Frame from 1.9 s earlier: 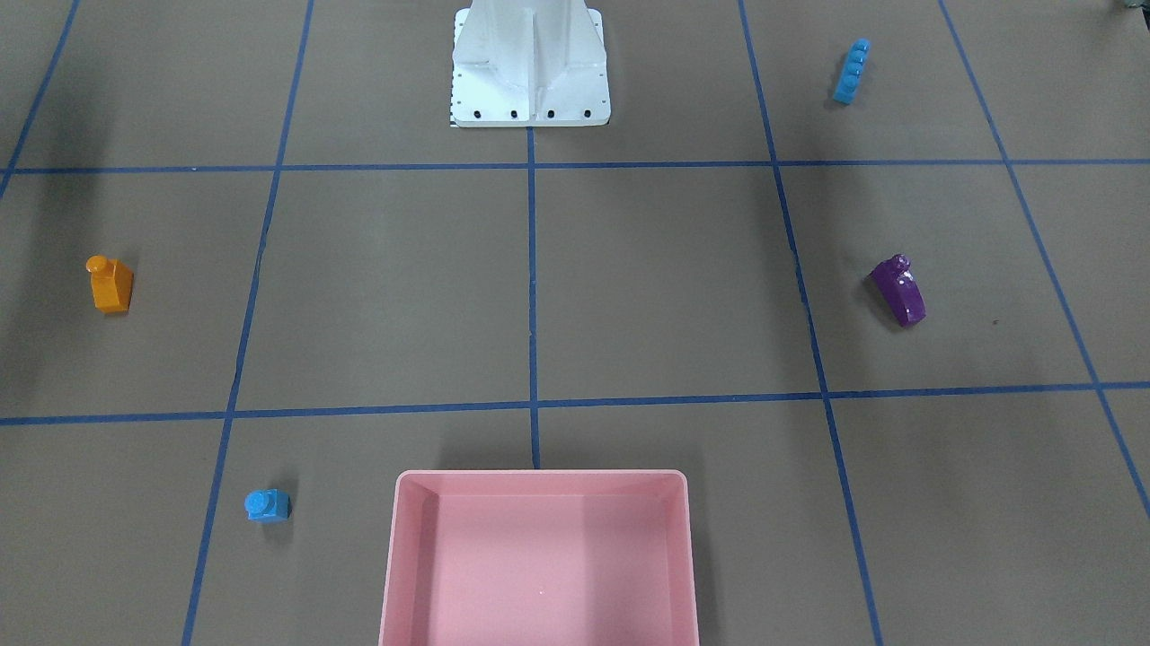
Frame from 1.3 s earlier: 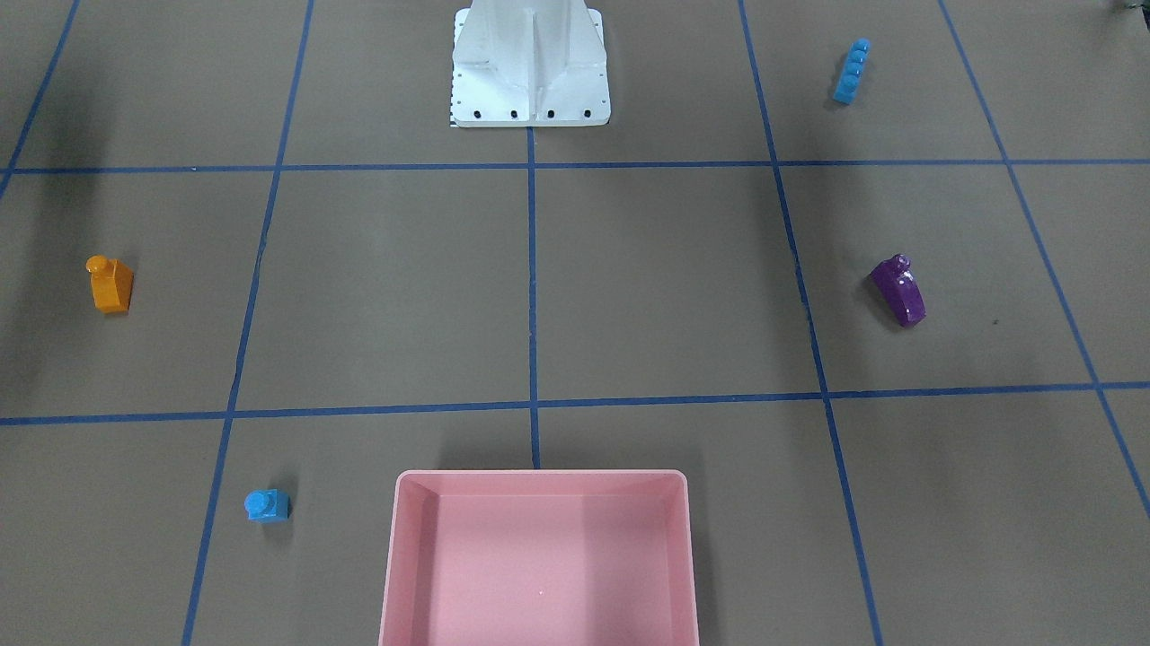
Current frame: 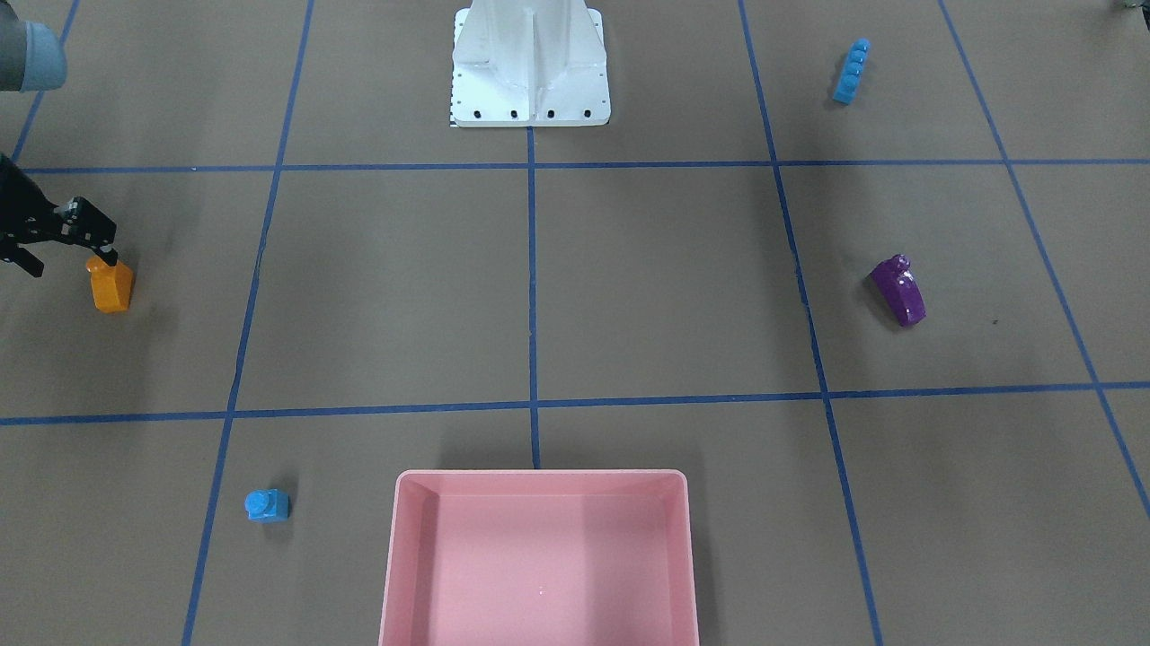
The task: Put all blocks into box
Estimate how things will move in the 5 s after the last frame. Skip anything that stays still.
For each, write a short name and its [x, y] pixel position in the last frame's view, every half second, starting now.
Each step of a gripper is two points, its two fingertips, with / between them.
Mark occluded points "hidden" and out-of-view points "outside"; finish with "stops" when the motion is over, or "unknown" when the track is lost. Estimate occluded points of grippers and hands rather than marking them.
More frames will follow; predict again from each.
orange block: [110, 285] [110, 285] [114, 288] [131, 296] [195, 350] [296, 439] [373, 507] [431, 558] [475, 545] [512, 522] [512, 522]
robot's right gripper: [108, 262]/[37, 271] [123, 272]/[57, 280] [112, 277]/[83, 281] [128, 274]/[102, 279] [179, 321]/[151, 327] [288, 405]/[256, 410] [407, 521]/[372, 523] [450, 559]/[416, 561] [461, 554]/[414, 556] [475, 557]/[382, 561] [419, 519]/[323, 523]

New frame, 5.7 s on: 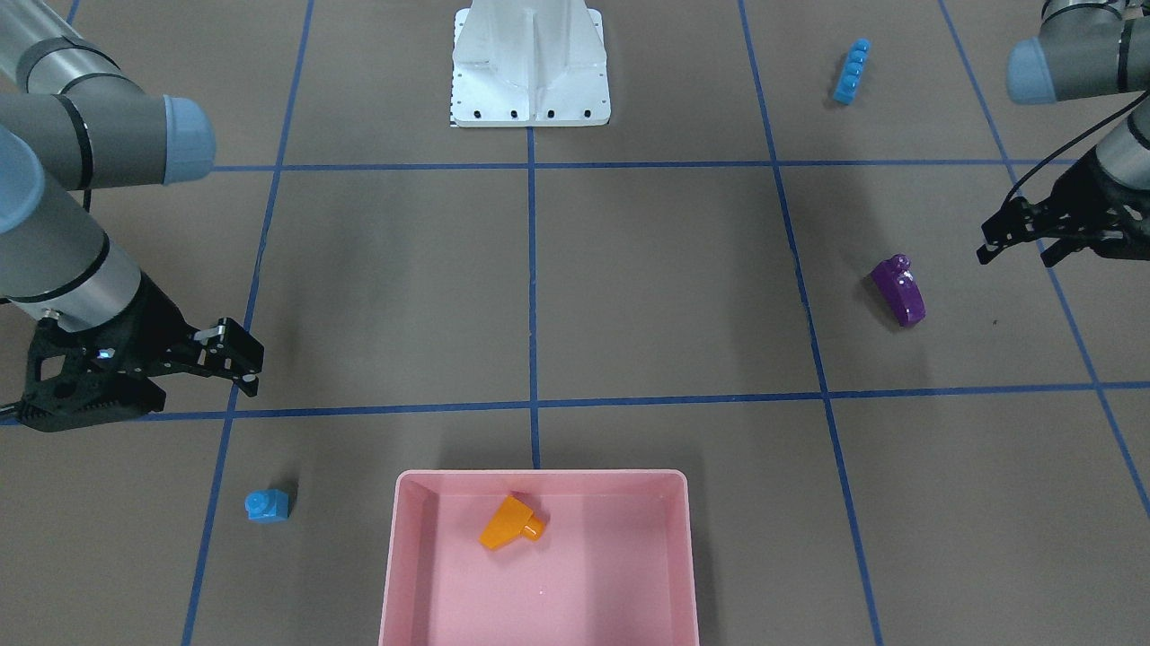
purple block: [898, 291] [898, 291] [898, 291] [892, 294] [842, 316] [791, 338] [739, 414] [685, 534] [667, 565] [656, 579] [645, 592]
robot's left gripper: [1042, 265]/[981, 262] [957, 273]/[902, 282] [933, 272]/[880, 282] [912, 282]/[891, 286] [896, 282]/[876, 285] [833, 310]/[810, 309] [739, 386]/[713, 383] [697, 507]/[667, 508] [680, 566]/[648, 570] [685, 551]/[609, 557] [783, 484]/[705, 472]
robot's right gripper: [248, 391]/[160, 405] [192, 354]/[106, 370] [187, 351]/[101, 367] [187, 351]/[101, 367] [187, 351]/[102, 367] [187, 351]/[101, 366] [186, 351]/[101, 367] [187, 352]/[101, 367] [188, 352]/[102, 367] [188, 354]/[103, 369] [196, 402]/[115, 417]

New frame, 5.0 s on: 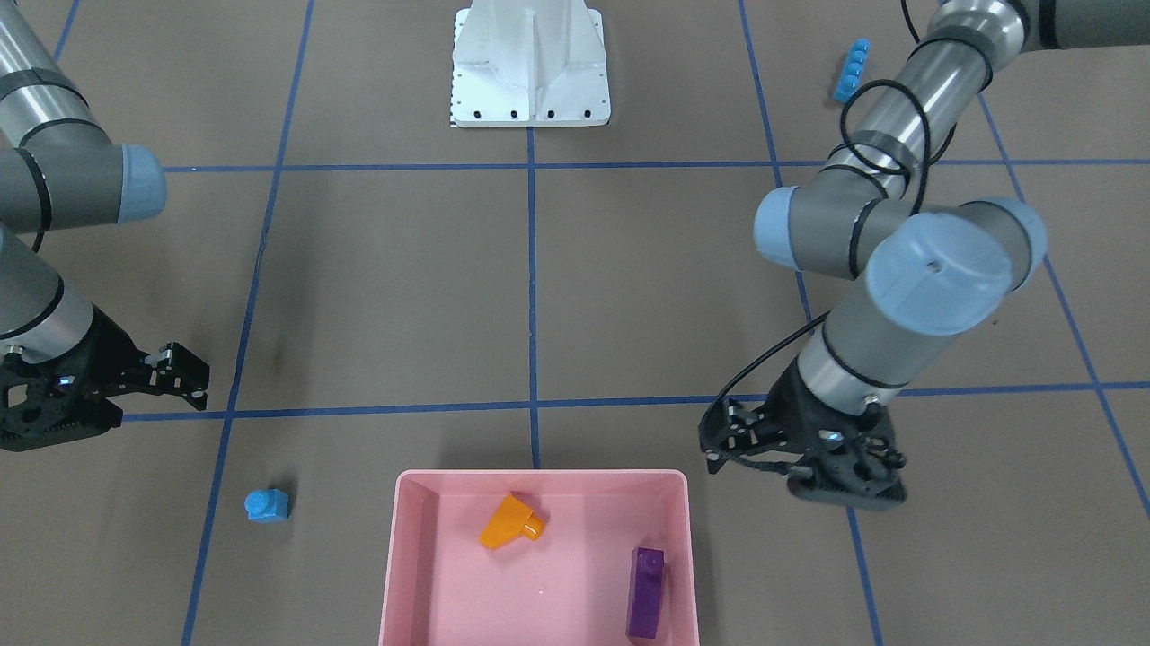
small blue block: [266, 506] [266, 506] [266, 506] [267, 513] [268, 522] [341, 540] [416, 558] [482, 575] stops
robot's left gripper: [791, 480]/[713, 467] [943, 370]/[873, 344] [954, 350]/[884, 324] [952, 349]/[882, 323] [951, 351]/[882, 325] [950, 351]/[881, 325] [950, 351]/[880, 325] [951, 350]/[882, 324] [981, 314]/[914, 292] [998, 251]/[935, 230] [975, 199]/[918, 173]
robot's right gripper: [198, 405]/[117, 420] [256, 469]/[178, 482] [304, 494]/[228, 503] [304, 509]/[242, 515] [282, 536]/[252, 539] [343, 566]/[309, 566] [460, 575]/[425, 571] [482, 578]/[416, 571] [478, 555]/[380, 546] [386, 455]/[282, 452] [240, 322]/[142, 324]

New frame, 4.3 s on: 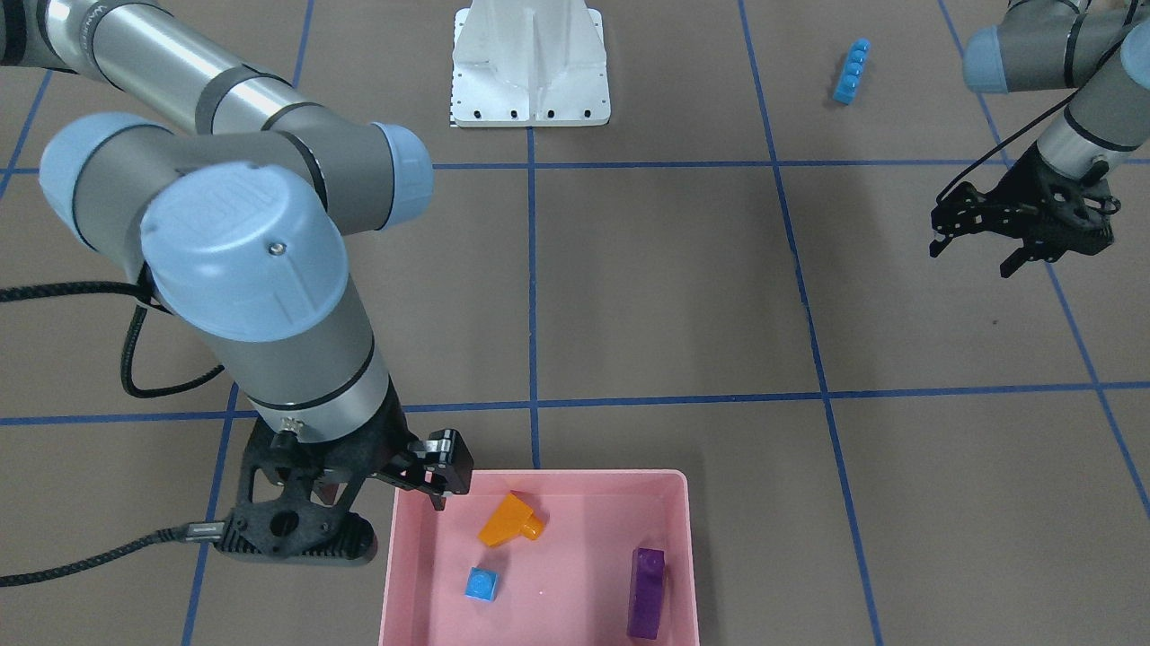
long blue block: [852, 70] [852, 70] [852, 70] [852, 70] [852, 70] [852, 70] [846, 70] [836, 71] [815, 82] [764, 123] [707, 184]
robot's left gripper: [999, 274]/[934, 254] [988, 216]/[929, 192] [937, 178]/[883, 152] [913, 129]/[864, 101] [894, 103]/[847, 79] [876, 91]/[830, 71] [867, 95]/[826, 77] [850, 91]/[833, 84] [818, 98]/[800, 91] [771, 143]/[752, 136] [729, 185]/[708, 177]
robot's right gripper: [434, 503]/[332, 497] [294, 373]/[193, 373] [175, 251]/[79, 255] [88, 169]/outside [43, 155]/outside [39, 158]/outside [40, 157]/outside [39, 157]/outside [45, 172]/outside [50, 194]/outside [52, 200]/outside

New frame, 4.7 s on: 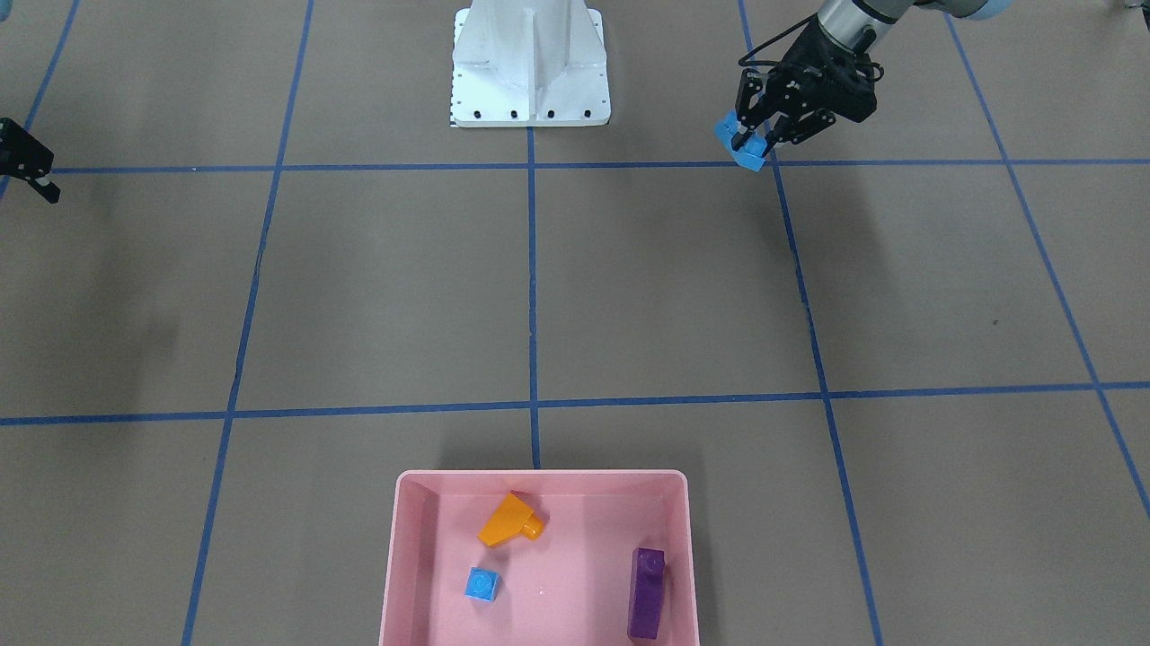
small blue block: [482, 583] [482, 583] [482, 583] [482, 583] [482, 583] [482, 583] [477, 581] [470, 576] [462, 571] stops
long blue block: [740, 142] [678, 220] [627, 304] [606, 401] [596, 485] [614, 533] [602, 558] [566, 563] [529, 569] stops
robot's left gripper: [752, 161]/[733, 152] [700, 221]/[678, 214] [642, 321]/[614, 320] [611, 428]/[579, 431] [624, 514]/[592, 522] [654, 566]/[623, 577] [640, 559]/[583, 579] [665, 474]/[578, 487] [879, 388]/[795, 377] [1127, 341]/[1041, 312] outside/[1078, 288]
robot's right gripper: [52, 197]/outside [52, 201]/outside [51, 201]/outside [51, 201]/outside [47, 199]/outside outside outside outside outside outside outside

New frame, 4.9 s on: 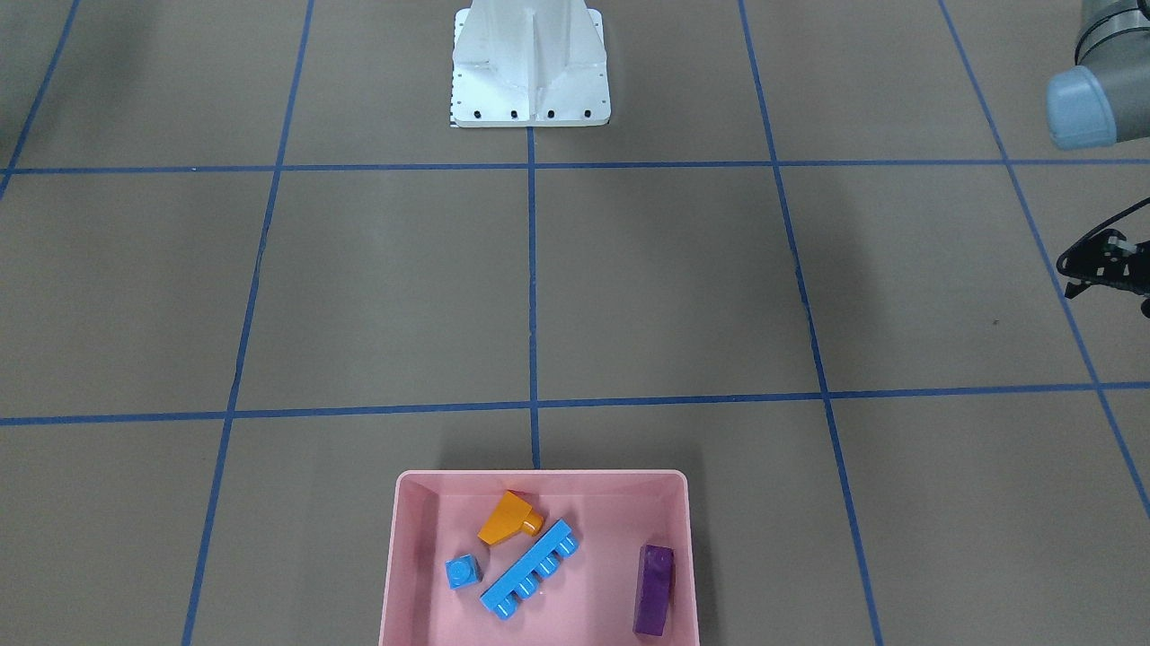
green block: hidden hidden hidden hidden hidden hidden hidden hidden hidden [113, 342] [278, 433]
robot's left gripper: outside/[1073, 293] outside/[1113, 270] outside/[1122, 263] outside/[1122, 262] outside/[1122, 262] outside/[1122, 261] outside outside outside stops
robot's right gripper: outside outside outside outside outside outside outside outside outside [137, 327]/[102, 334] [338, 425]/[302, 428]

